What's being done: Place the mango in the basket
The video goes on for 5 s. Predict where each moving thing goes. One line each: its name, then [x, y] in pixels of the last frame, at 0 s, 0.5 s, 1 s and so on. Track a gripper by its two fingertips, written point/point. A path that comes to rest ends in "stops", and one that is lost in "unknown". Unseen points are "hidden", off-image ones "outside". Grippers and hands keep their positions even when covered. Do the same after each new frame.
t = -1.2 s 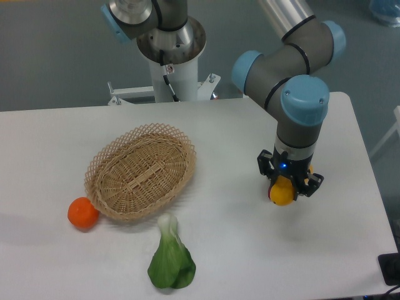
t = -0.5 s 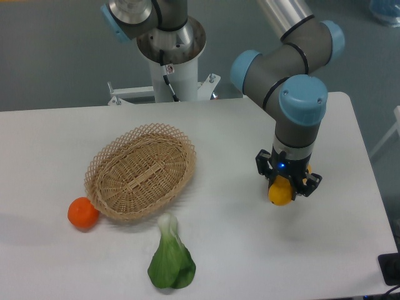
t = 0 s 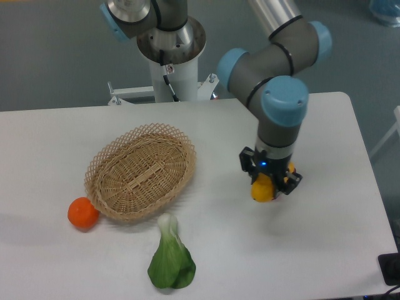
yellow mango: [273, 181] [225, 177] [178, 173] [148, 175] [139, 176] [145, 181] stops
gripper: [274, 191]/[260, 184] [219, 187]/[207, 178] [170, 184]/[161, 174] [135, 186]/[127, 176] [133, 186]/[125, 175] [135, 190]/[121, 170] [145, 196]/[121, 176] [198, 187]/[168, 172] [246, 194]/[212, 181] [282, 194]/[248, 179] [316, 189]/[282, 171]

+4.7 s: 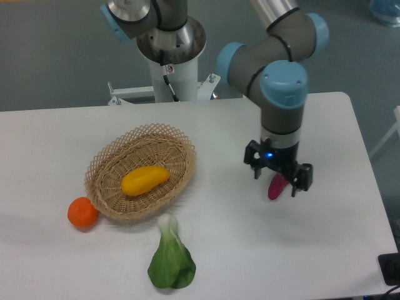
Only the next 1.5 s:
gripper: [294, 193]/[260, 177] [320, 191]/[286, 170] [328, 190]/[295, 170] [328, 188]/[296, 168]

